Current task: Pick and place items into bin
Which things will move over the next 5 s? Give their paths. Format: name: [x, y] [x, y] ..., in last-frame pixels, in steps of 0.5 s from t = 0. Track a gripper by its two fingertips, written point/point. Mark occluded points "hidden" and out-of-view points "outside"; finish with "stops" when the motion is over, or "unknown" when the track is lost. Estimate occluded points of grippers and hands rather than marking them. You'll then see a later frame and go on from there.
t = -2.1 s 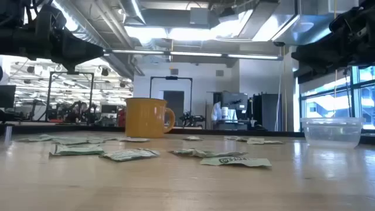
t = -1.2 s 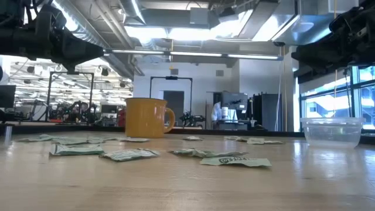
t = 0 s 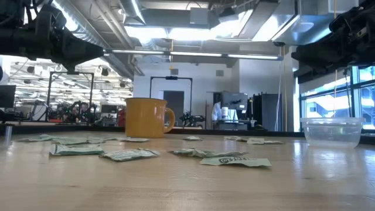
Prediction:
flat pale green packet: [272, 142] [272, 142] [272, 142] [272, 142] [272, 142] [272, 142] [272, 142] [281, 127] [290, 112] [299, 97] [319, 111]
robot's right gripper: [297, 50]/[293, 55] [297, 50]/[293, 54] [297, 49]/[293, 55] [292, 33]/[289, 40] [258, 73]/[259, 76] [266, 118]/[268, 119] [273, 137]/[274, 137] [275, 142]/[276, 142] [275, 133]/[276, 133] [303, 96]/[303, 97] [338, 112]/[339, 112]

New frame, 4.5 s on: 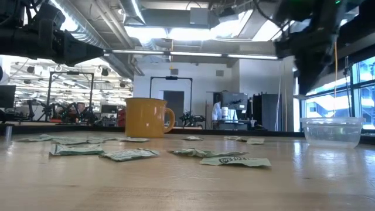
flat pale green packet: [299, 97] [319, 111] [334, 126] [332, 139] [331, 143] stops
pale green packet: [255, 141] [255, 141] [255, 141] [255, 141] [255, 141] [255, 141] [254, 141] [254, 141] [268, 125] [303, 100] [331, 122]
robot's right gripper: [303, 96]/[303, 97] [338, 112]/[339, 112] [338, 117]/[338, 117] [336, 116]/[337, 116] [266, 80]/[266, 82] [260, 125]/[261, 125] [261, 143]/[262, 143] [266, 148]/[266, 148] [270, 122]/[270, 122] [319, 87]/[319, 87] [337, 114]/[337, 114]

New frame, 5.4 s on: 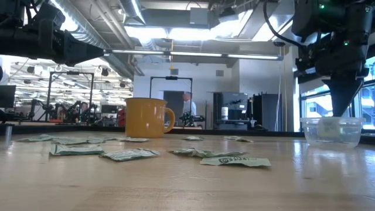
pale green packet: [329, 128] [332, 141] stops
pale green packet: [244, 140] [244, 140] [244, 140] [244, 140] [243, 140] [243, 140] [268, 125] [298, 108] [323, 110] [336, 135] [336, 136]
robot's right gripper: [337, 116]/[338, 116] [329, 110]/[330, 110] [258, 83]/[258, 84] [252, 129]/[251, 128] [250, 140]/[250, 140] [251, 144]/[251, 144] [251, 100]/[251, 100] [314, 81]/[314, 81] [334, 111]/[334, 111] [343, 129]/[343, 129] [308, 96]/[308, 98]

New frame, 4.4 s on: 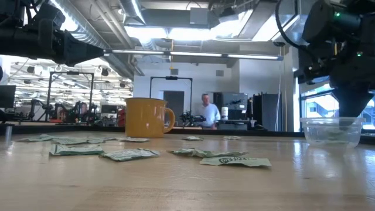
pale green packet: [232, 138] [232, 138] [232, 138] [232, 138] [232, 137] [232, 133] [243, 121] [291, 118] [330, 118] [330, 131] [330, 139]
robot's right gripper: [344, 129]/[344, 129] [327, 109]/[327, 110] [257, 85]/[257, 86] [240, 121]/[242, 121] [238, 138]/[239, 138] [241, 141]/[241, 141] [244, 112]/[244, 112] [318, 95]/[318, 95] [341, 119]/[341, 119] [336, 115]/[337, 116] [303, 93]/[303, 96]

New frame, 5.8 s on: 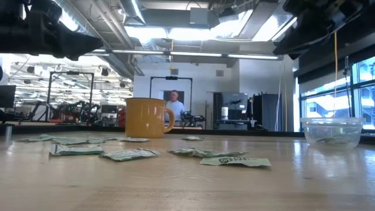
crinkled pale green packet: [37, 138] [37, 138] [37, 138] [37, 138] [37, 138] [38, 138] [40, 138] [40, 138] [47, 135] [96, 107] [175, 58]
robot's left gripper: [103, 45]/[101, 43] [100, 74]/[98, 72] [59, 113]/[58, 113] [46, 135]/[43, 136] [43, 139]/[42, 140] [44, 139]/[44, 139] [54, 137]/[49, 139] [50, 141]/[45, 142] [54, 138]/[53, 138] [117, 98]/[117, 98] [179, 54]/[179, 54]
robot's right gripper: [277, 48]/[274, 52] [274, 42]/[271, 46] [275, 43]/[272, 47] [275, 43]/[272, 47] [275, 44]/[272, 47] [275, 44]/[272, 48] [276, 46]/[273, 49] [276, 46]/[273, 49] [276, 46]/[273, 49] [271, 44]/[268, 48] [234, 43]/[232, 46]

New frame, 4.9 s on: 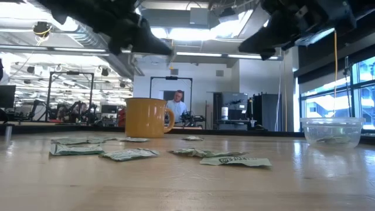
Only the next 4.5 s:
crinkled pale green packet: [171, 57] [195, 62] [201, 56] [202, 55] [202, 56] [217, 60] [291, 74] [323, 100] [335, 123] [333, 136]
robot's left gripper: [172, 54]/[172, 54] [197, 60]/[197, 60] [198, 52]/[198, 52] [198, 51]/[198, 51] [198, 51]/[198, 51] [181, 53]/[184, 56] [163, 57]/[165, 58] [147, 78]/[146, 76] [138, 85]/[137, 84] [138, 86]/[137, 84]
robot's right gripper: [241, 45]/[238, 48] [220, 54]/[219, 59] [210, 50]/[210, 57] [208, 55]/[210, 61] [209, 58]/[209, 59] [213, 59]/[213, 59] [295, 66]/[295, 66] [346, 94]/[346, 94] [347, 117]/[347, 117] [339, 118]/[341, 119]

